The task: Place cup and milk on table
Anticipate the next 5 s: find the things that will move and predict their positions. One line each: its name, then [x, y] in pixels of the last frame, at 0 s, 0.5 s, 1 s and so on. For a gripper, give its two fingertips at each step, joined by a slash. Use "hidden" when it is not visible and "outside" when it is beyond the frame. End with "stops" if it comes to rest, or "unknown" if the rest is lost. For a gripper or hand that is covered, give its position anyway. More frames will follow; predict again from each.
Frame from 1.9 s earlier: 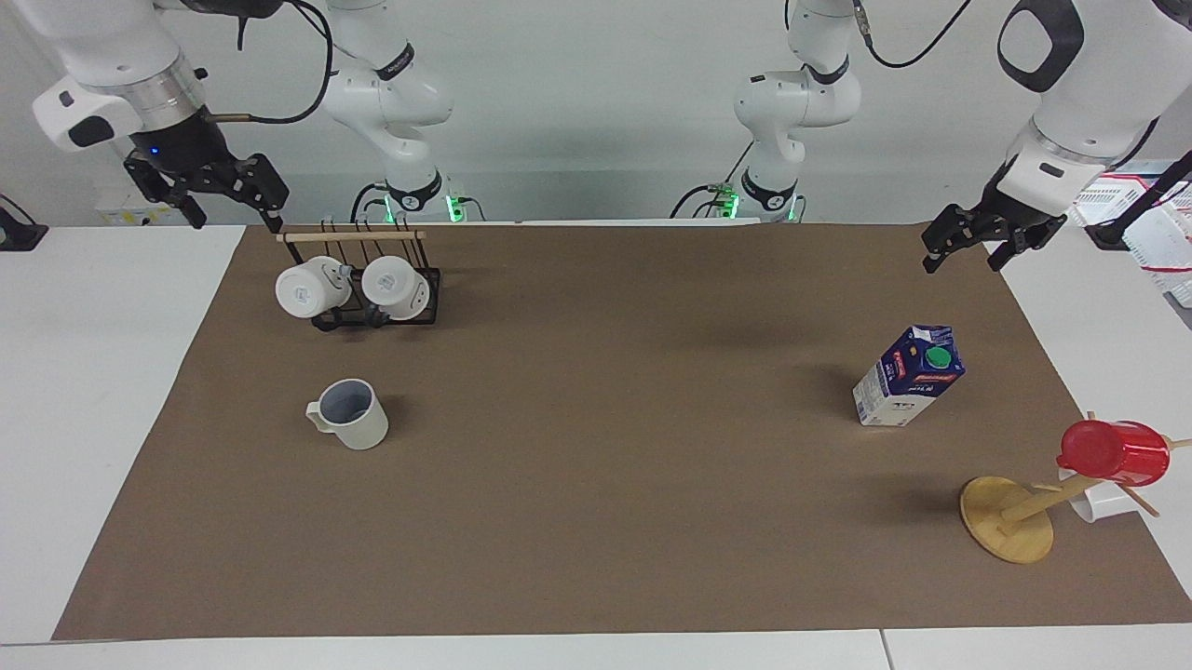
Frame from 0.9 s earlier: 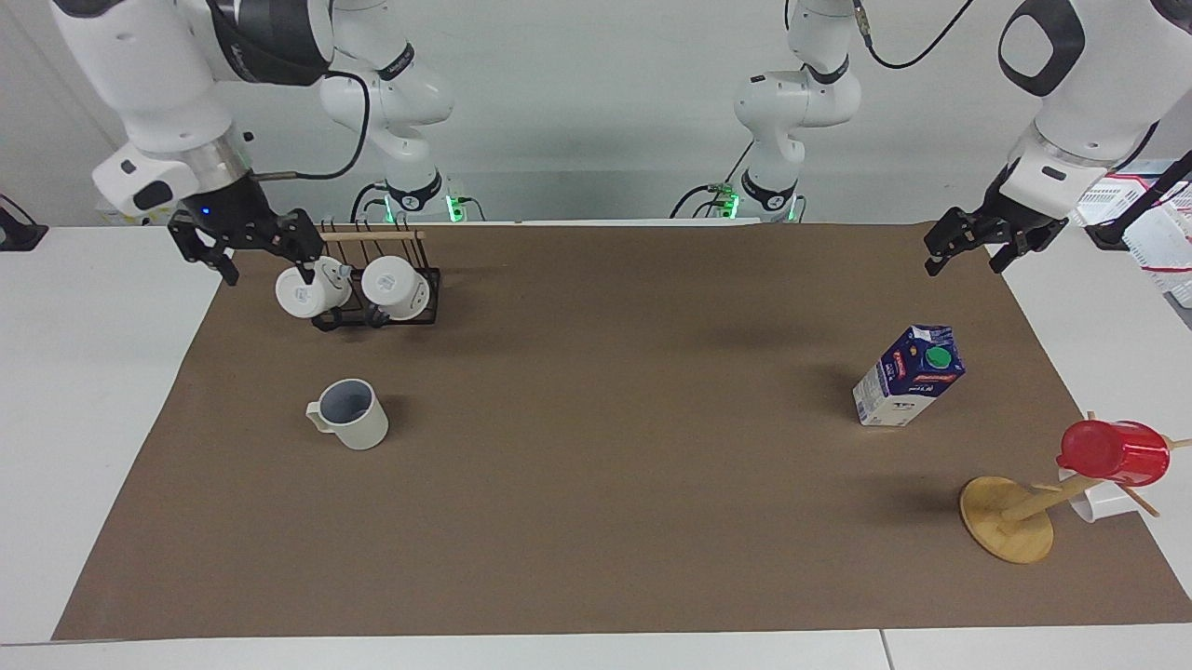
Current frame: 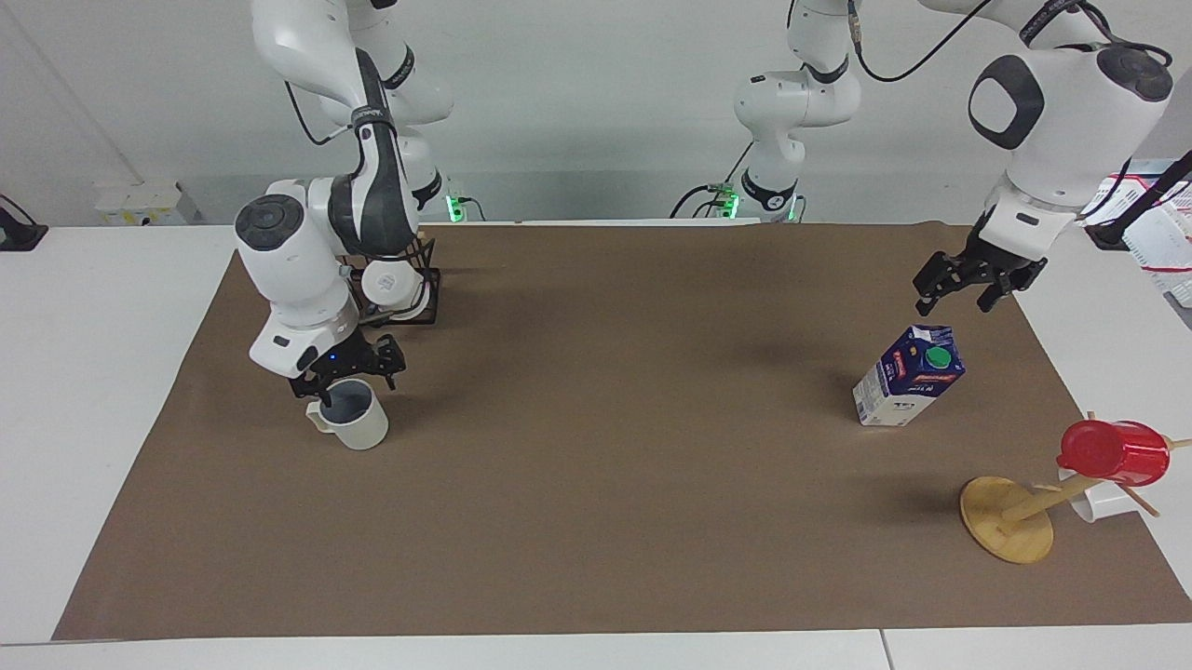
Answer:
white mug with dark interior: [350, 413] [350, 413] [356, 410] [414, 390] [522, 373] [583, 377] [596, 386] stops
blue and white milk carton: [907, 378] [907, 378] [907, 378] [907, 378] [907, 378] [908, 379] [913, 381] [904, 380] [835, 374] [730, 374] [686, 375]
robot's left gripper: [927, 309]/[985, 305] [909, 344]/[962, 339] [903, 353]/[956, 347] [909, 353]/[961, 346] [904, 357]/[956, 350] [913, 360]/[944, 356] [917, 361]/[943, 357] [922, 352]/[946, 347] [849, 350]/[873, 344] [712, 347]/[735, 339] [679, 351]/[702, 344]
robot's right gripper: [329, 402]/[388, 387] [350, 413]/[392, 400] [378, 406]/[380, 405] [438, 381]/[440, 381] [550, 357]/[553, 357] [614, 372]/[617, 372] [629, 377]/[631, 377] [622, 378]/[632, 378] [557, 373]/[612, 381] [466, 329]/[527, 343] [338, 299]/[403, 308]

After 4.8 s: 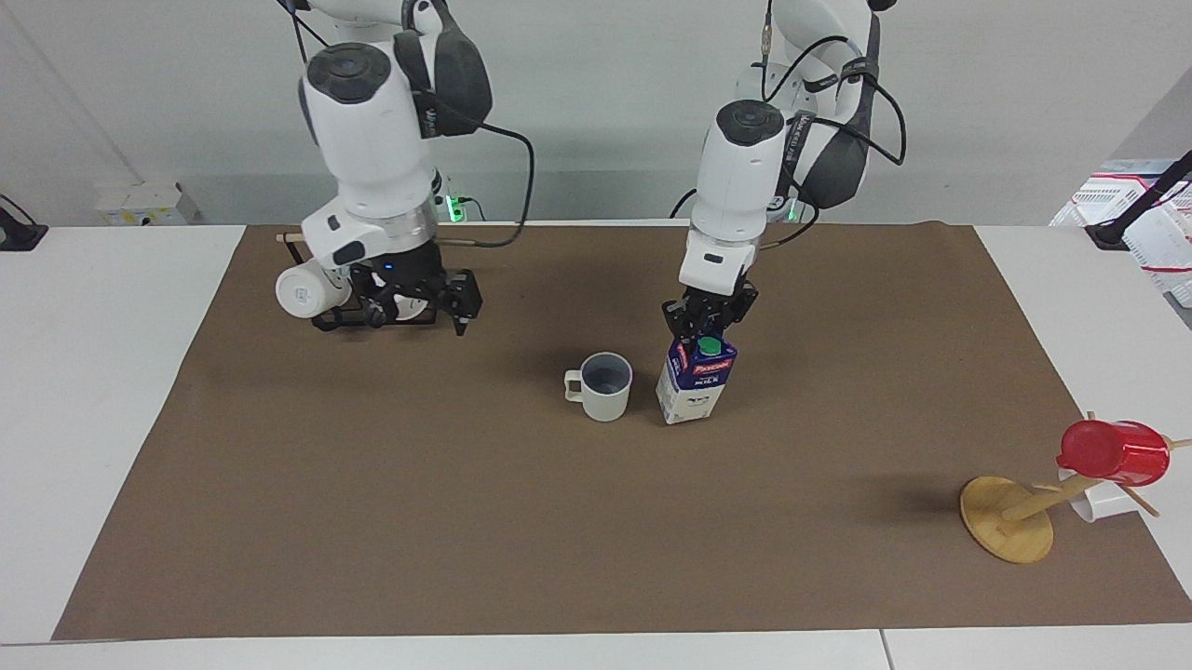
blue and white milk carton: [695, 376] [679, 374] [673, 374] stops
robot's left gripper: [689, 352]/[712, 345] [669, 349]/[692, 342] [664, 352]/[687, 345] [650, 350]/[701, 337] [659, 347]/[711, 333] [677, 333]/[730, 319] [780, 351]/[835, 337] [868, 348]/[925, 336] [938, 301]/[997, 292] [957, 287]/[1015, 278] [964, 284]/[1022, 275]
robot's right gripper: [395, 318]/[458, 329] [275, 288]/[341, 294] [207, 231]/[275, 236] [208, 202]/[278, 206] [238, 208]/[310, 212] stops

